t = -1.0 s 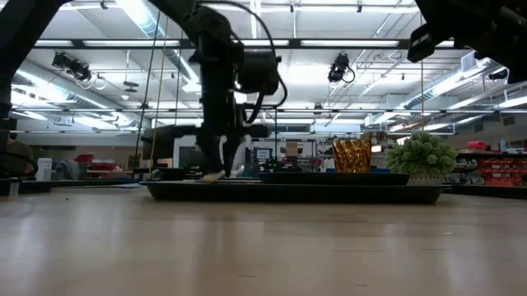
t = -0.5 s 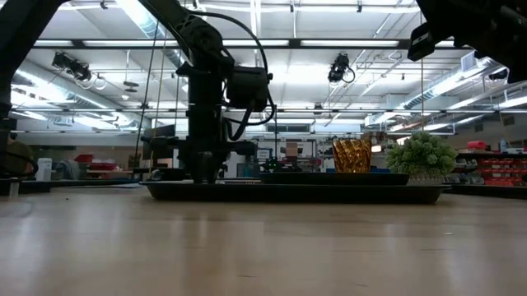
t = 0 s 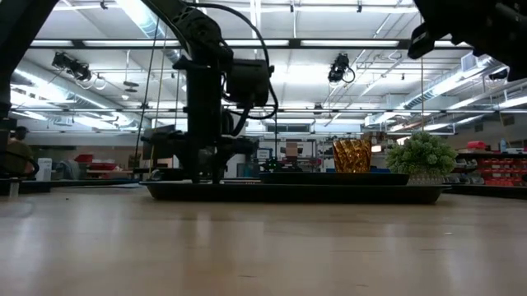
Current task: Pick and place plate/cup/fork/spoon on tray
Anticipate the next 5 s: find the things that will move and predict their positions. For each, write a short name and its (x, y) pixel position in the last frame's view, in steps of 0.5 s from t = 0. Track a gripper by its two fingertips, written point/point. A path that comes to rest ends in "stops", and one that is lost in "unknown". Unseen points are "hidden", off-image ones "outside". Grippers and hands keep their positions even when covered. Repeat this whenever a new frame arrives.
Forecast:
robot's left gripper: (198, 187)/(216, 189) (218, 163)/(233, 167) (253, 114)/(262, 118) (250, 55)/(252, 56) (220, 17)/(213, 4) (186, 13)/outside (161, 0)/outside (140, 14)/outside outside outside outside
robot's right gripper: outside (386, 24)/(384, 29) (388, 21)/(386, 26) (383, 46)/(381, 51) (383, 74)/(382, 79) (384, 92)/(384, 97) stops

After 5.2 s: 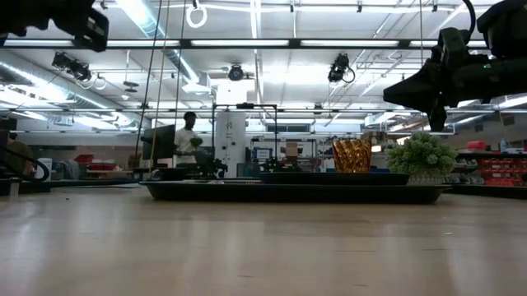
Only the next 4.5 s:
robot's left gripper: outside (87, 1)/outside (86, 34)/(54, 18) (109, 50)/(86, 34) (115, 54)/(95, 39) stops

